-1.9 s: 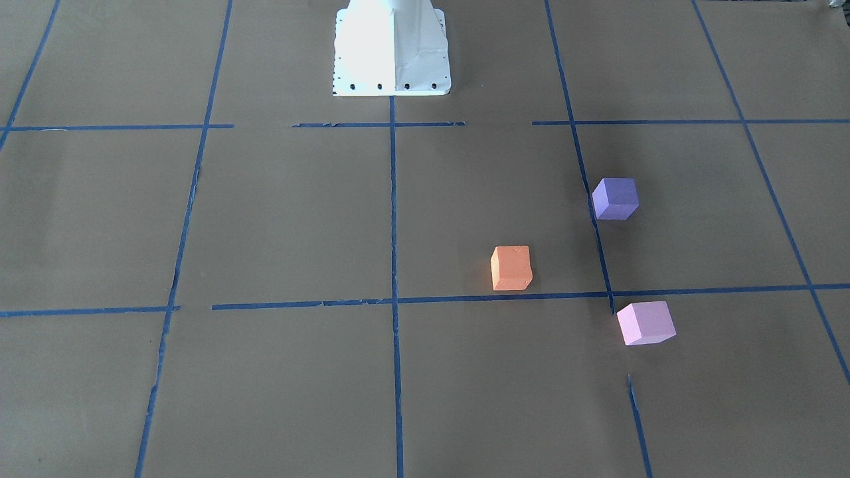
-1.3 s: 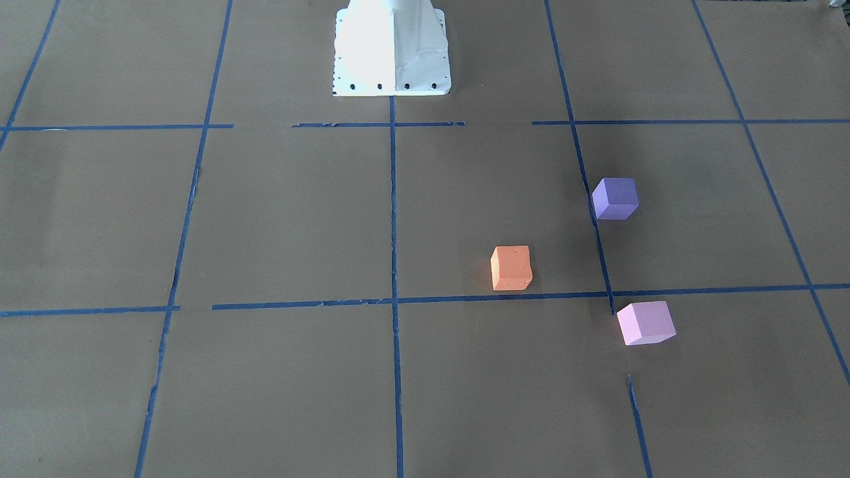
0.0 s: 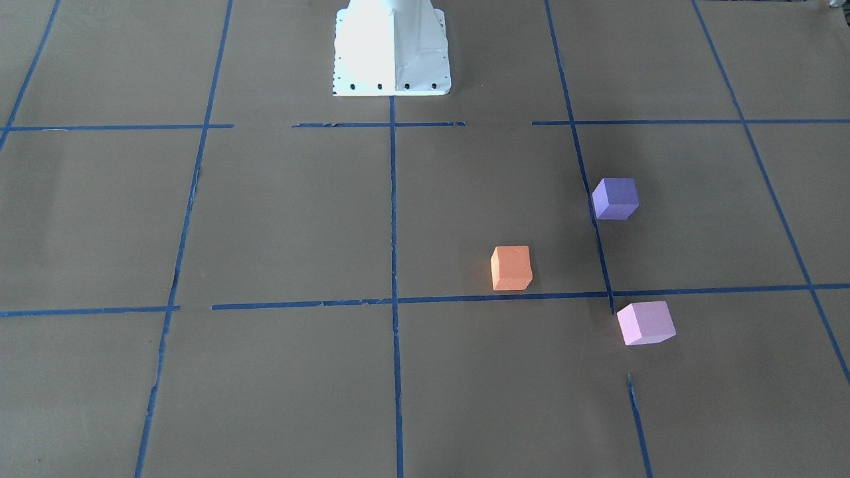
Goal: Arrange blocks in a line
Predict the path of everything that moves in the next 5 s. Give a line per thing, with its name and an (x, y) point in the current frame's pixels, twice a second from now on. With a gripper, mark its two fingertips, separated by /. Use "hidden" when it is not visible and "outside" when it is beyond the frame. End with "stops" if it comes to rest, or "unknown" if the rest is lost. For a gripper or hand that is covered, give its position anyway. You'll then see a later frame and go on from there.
orange block: (511, 268) (511, 268) (511, 268) (511, 268) (511, 268) (511, 268) (511, 268) (512, 268) (512, 268) (513, 268) (566, 256)
black robot gripper: outside outside (776, 219)/(805, 220) (655, 234)/(692, 235) (534, 248)/(579, 251) (495, 258)/(543, 261) (488, 267)/(536, 270) (489, 268)/(534, 271) (491, 268)/(533, 270) (493, 268)/(531, 270) (546, 256)/(585, 257)

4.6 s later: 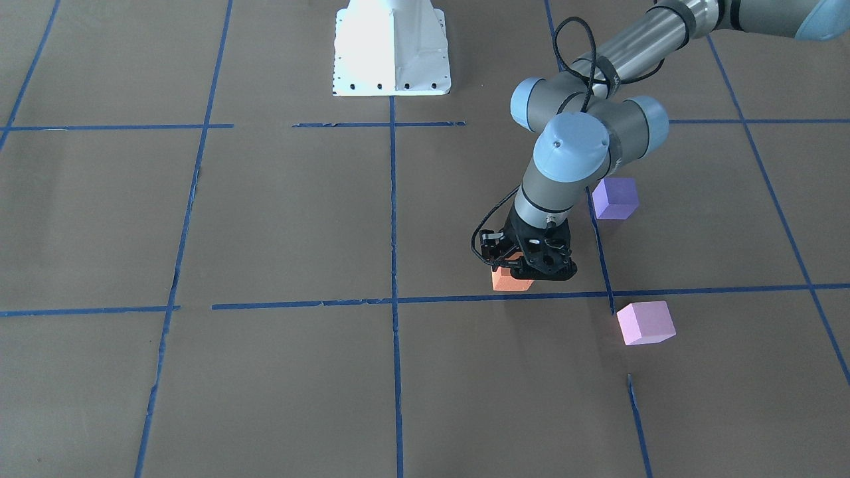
orange block: (513, 268) (572, 254) (631, 241) (652, 241) (648, 252) (640, 253) (632, 254) stops
black robot gripper: (493, 268)/(531, 270) (552, 254)/(591, 255) (611, 241)/(650, 241) (633, 241)/(672, 241) (630, 252)/(668, 252) (621, 253)/(660, 253) (614, 254)/(652, 254) stops

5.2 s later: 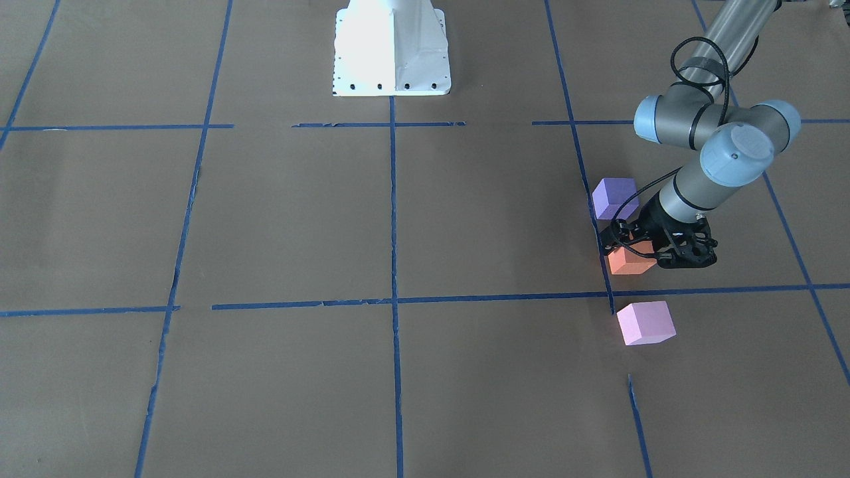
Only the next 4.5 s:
black robot gripper: (606, 252)/(655, 254) (623, 244)/(674, 245) (650, 235)/(700, 237) (735, 228)/(774, 229) (821, 221)/(849, 221) outside outside outside outside outside

